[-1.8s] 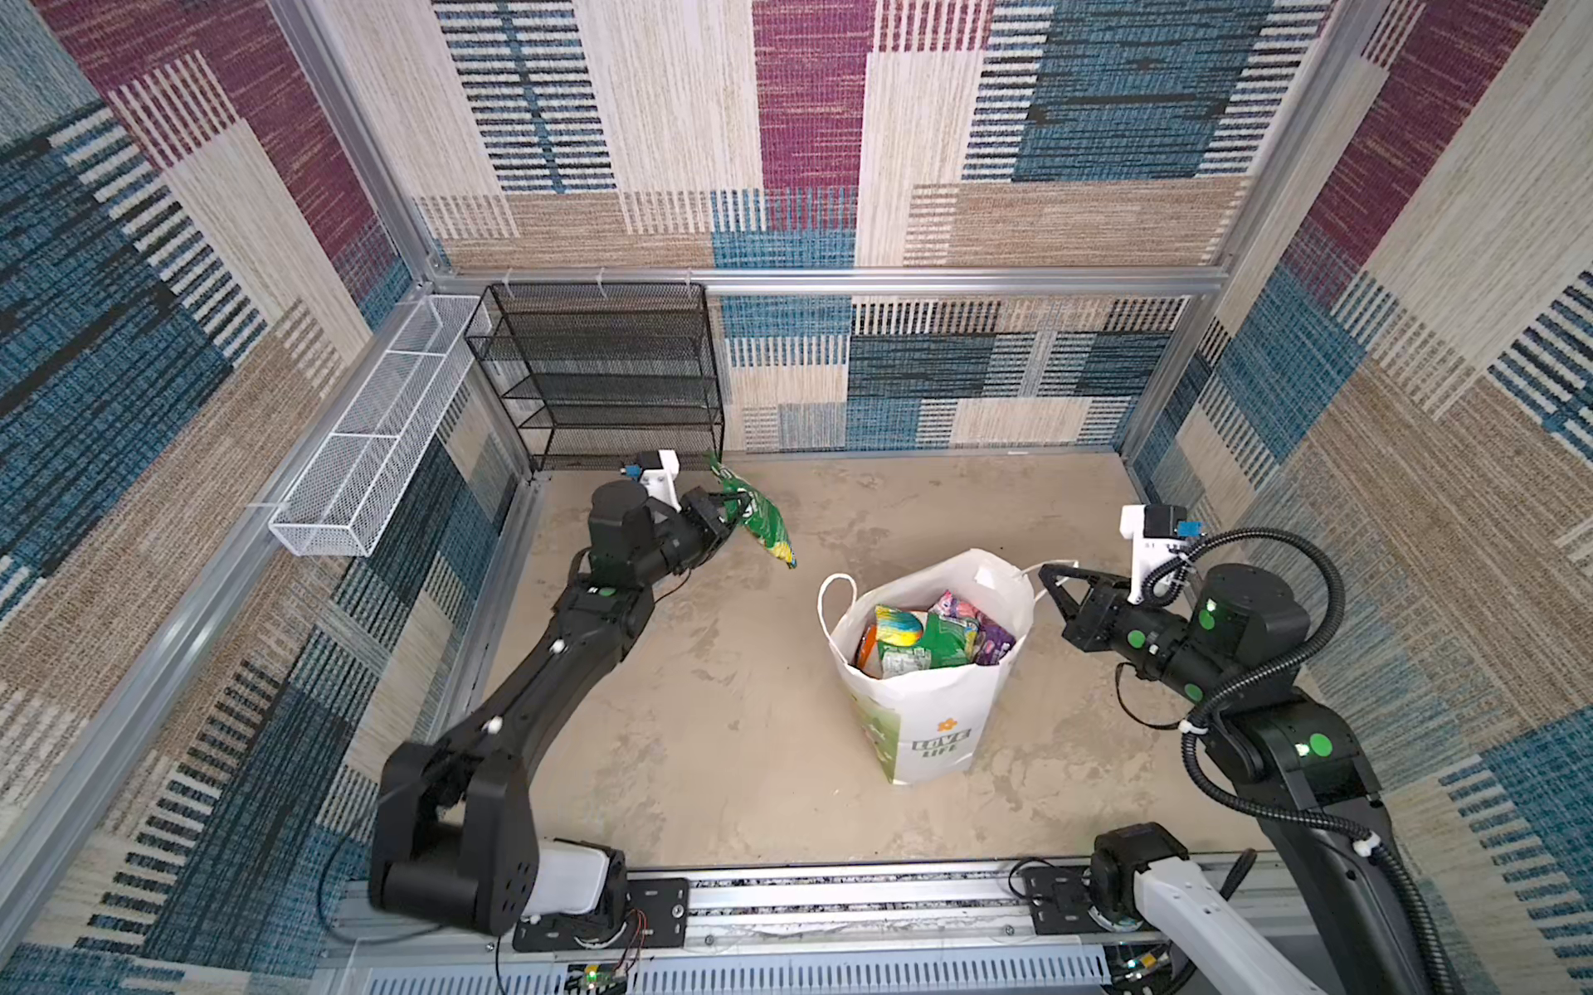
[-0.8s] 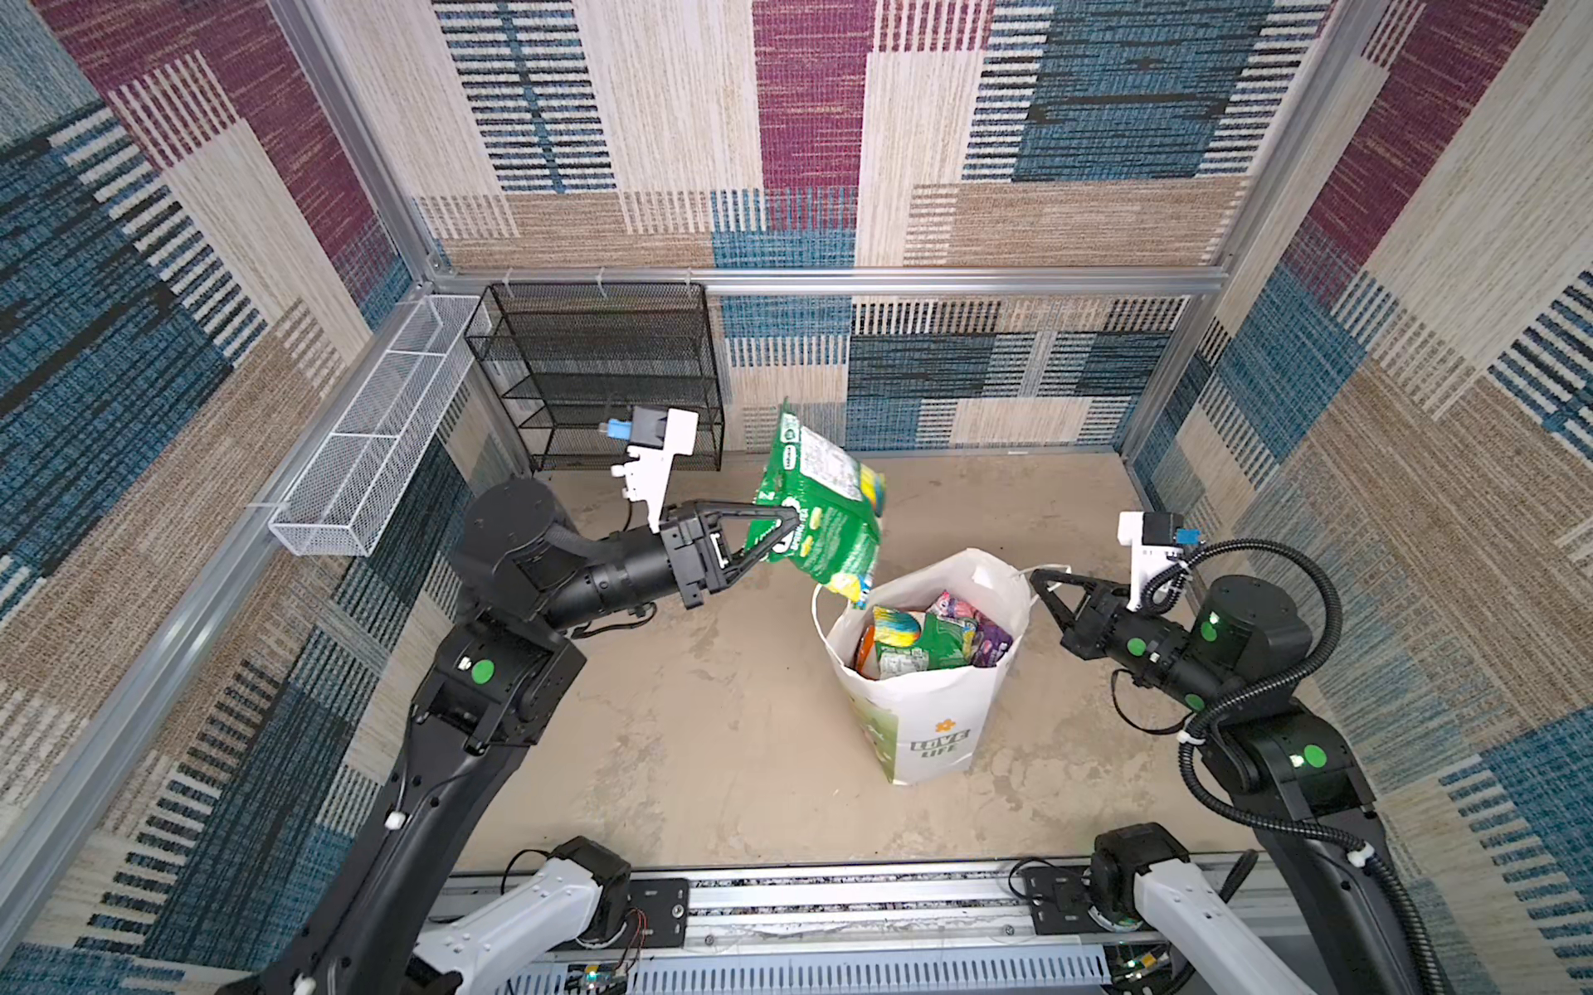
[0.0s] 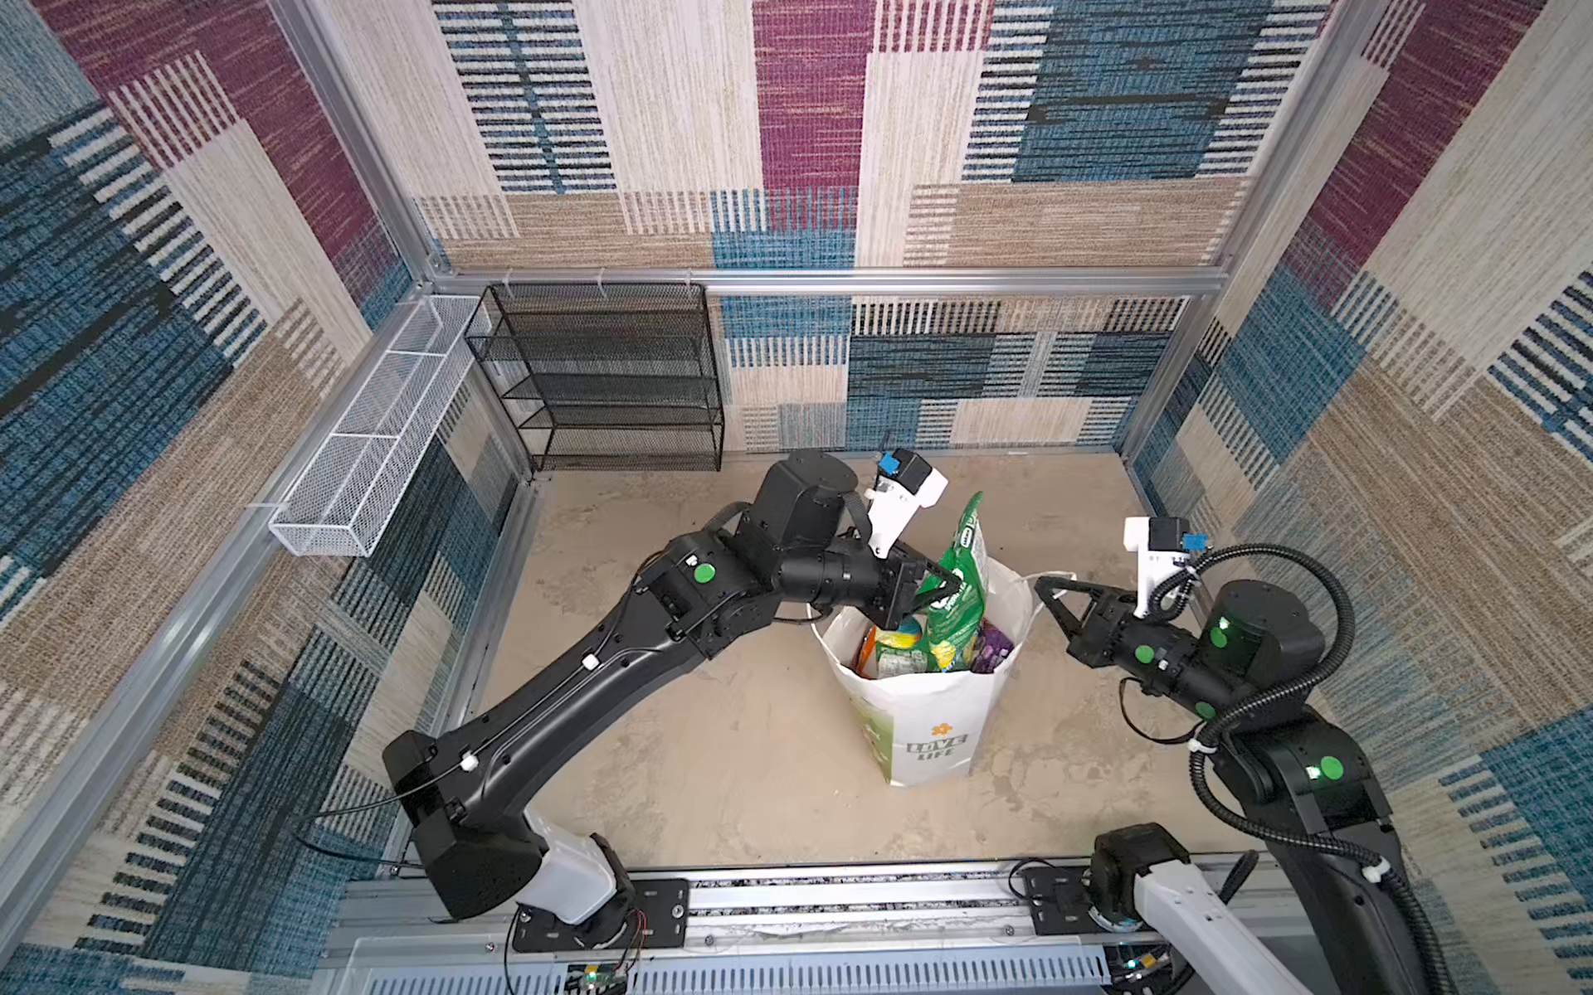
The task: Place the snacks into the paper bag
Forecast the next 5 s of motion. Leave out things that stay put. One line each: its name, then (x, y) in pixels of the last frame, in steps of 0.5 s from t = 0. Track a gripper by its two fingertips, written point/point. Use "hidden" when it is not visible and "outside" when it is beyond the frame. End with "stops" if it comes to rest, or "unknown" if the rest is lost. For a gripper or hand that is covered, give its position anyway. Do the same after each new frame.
green Fox's candy packet: (951, 587) (953, 615) (942, 629) (916, 624) (897, 630) (891, 639) (891, 638) (890, 635) (898, 630) (935, 633) (967, 633)
robot's left gripper: (954, 582)/(958, 585) (954, 624)/(958, 627) (920, 633)/(925, 636) (862, 615)/(894, 627) (890, 611)/(916, 623) (846, 592)/(906, 627) (841, 616)/(876, 636) (888, 618)/(891, 620) (864, 597)/(866, 598) (942, 633)/(953, 641) (998, 656)/(1000, 657)

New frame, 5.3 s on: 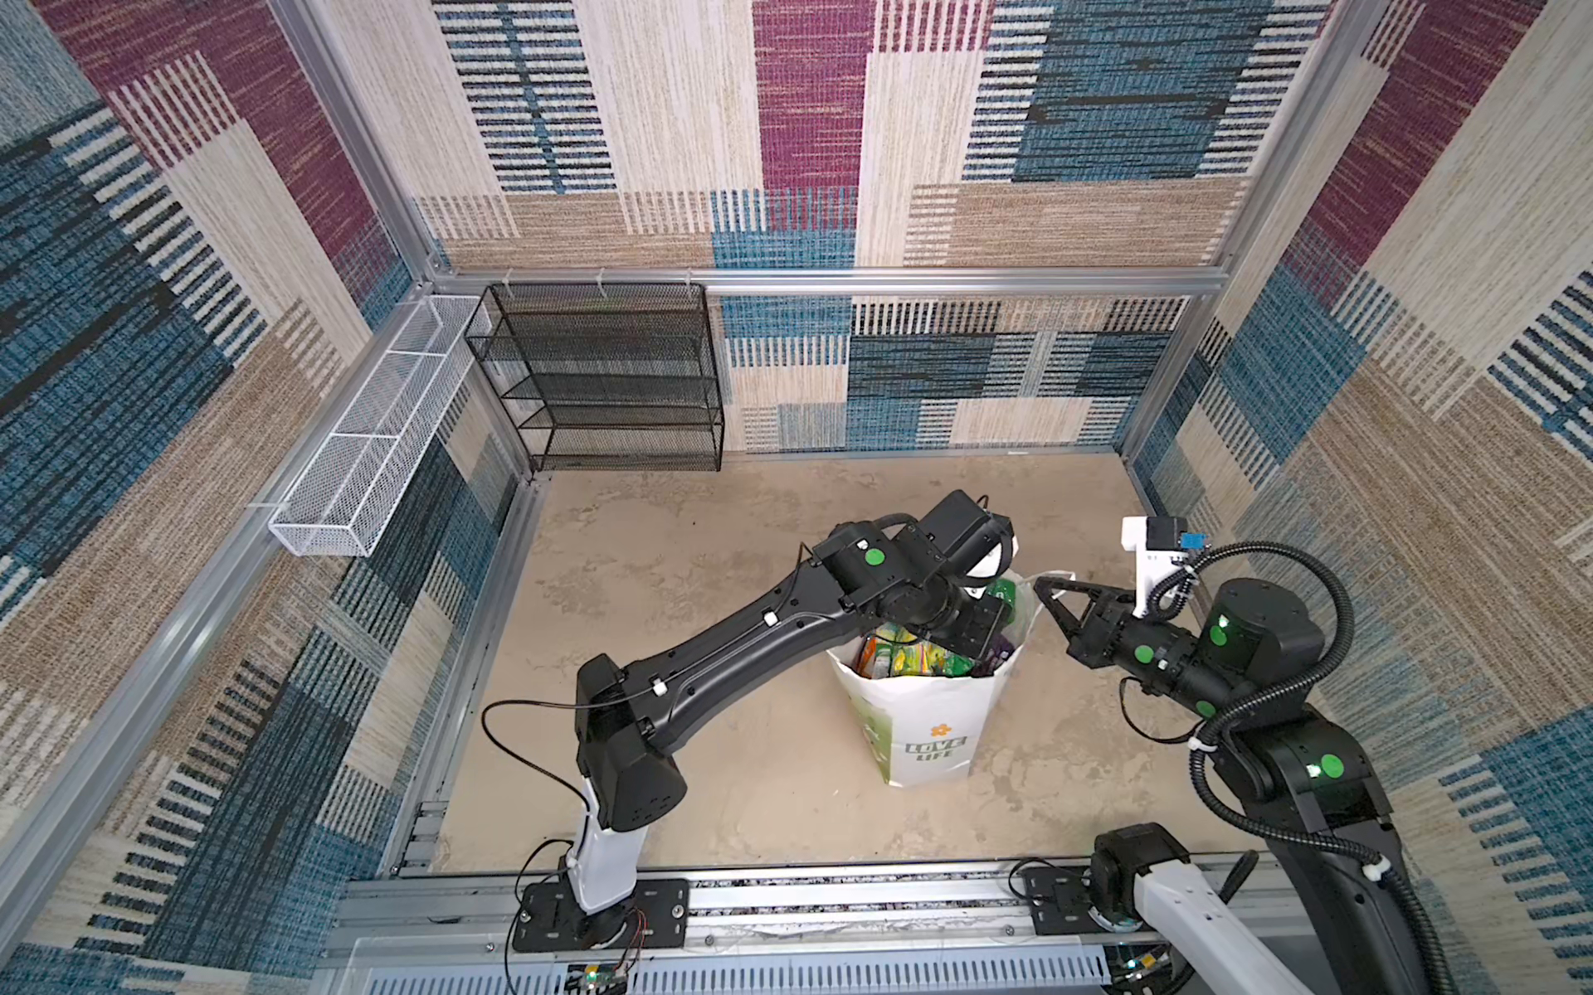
green Fox's candy packet: (961, 629) (946, 642) (921, 644) (924, 647) (925, 645) (924, 641) (925, 640) (925, 638) (924, 634) (910, 609) (899, 603)
white paper bag: (931, 667) (926, 669) (921, 669) (923, 669) (928, 669) (927, 669) (928, 668) (930, 667) (929, 663) (915, 637) (902, 633)
robot's left gripper: (991, 639)/(993, 640) (961, 659)/(981, 667) (958, 614)/(1011, 639) (940, 627)/(969, 641) (944, 627)/(982, 644) (904, 580)/(961, 609) (742, 581)/(811, 590) (793, 585)/(837, 589) (838, 573)/(840, 573) (847, 485)/(849, 485) (830, 537)/(832, 537)
robot's right gripper: (1035, 583)/(1037, 583) (1034, 579)/(1036, 579) (1035, 578)/(1036, 578) (1035, 582)/(1037, 582) (1038, 585)/(1040, 585) (1041, 583)/(1042, 583) (1037, 583)/(1047, 583) (1033, 580)/(1051, 581) (1023, 566)/(1025, 566) (1012, 488)/(1013, 488) (976, 538)/(976, 538)

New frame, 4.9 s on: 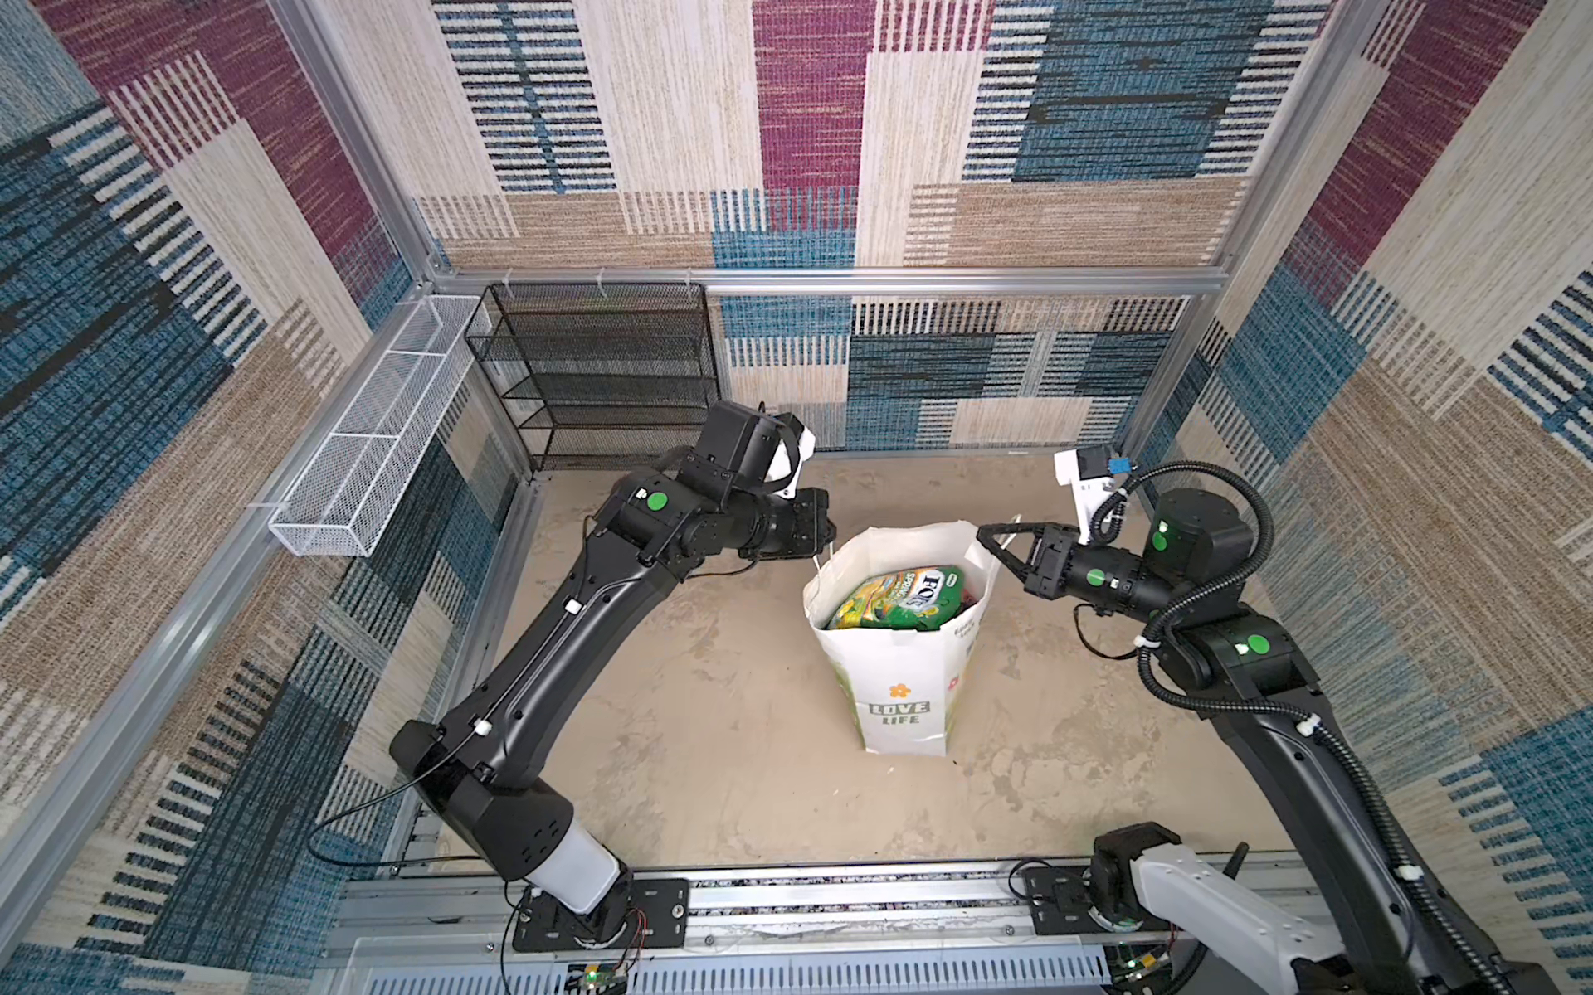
green Fox's candy packet: (899, 602) (899, 609) (915, 614) (952, 619) (971, 622) stops
white paper bag: (901, 632) (906, 641) (925, 647) (960, 653) (978, 657) stops
robot's left gripper: (832, 531)/(834, 531) (798, 539)/(858, 534) (750, 517)/(813, 514) (719, 533)/(787, 530) (801, 548)/(860, 552) (807, 544)/(866, 550) (742, 535)/(809, 537) (650, 589)/(718, 573) (602, 617)/(669, 599) (587, 628)/(652, 616) (581, 618)/(645, 607)
robot's right gripper: (978, 532)/(979, 532) (974, 541)/(1003, 537) (1027, 536)/(1074, 546) (1011, 554)/(1059, 563) (1033, 576)/(1083, 599) (1080, 574)/(1132, 617) (1133, 448)/(1208, 488) (1186, 504)/(1246, 553) (1120, 578)/(1178, 612) (1094, 585)/(1153, 605) (1052, 581)/(1113, 588)

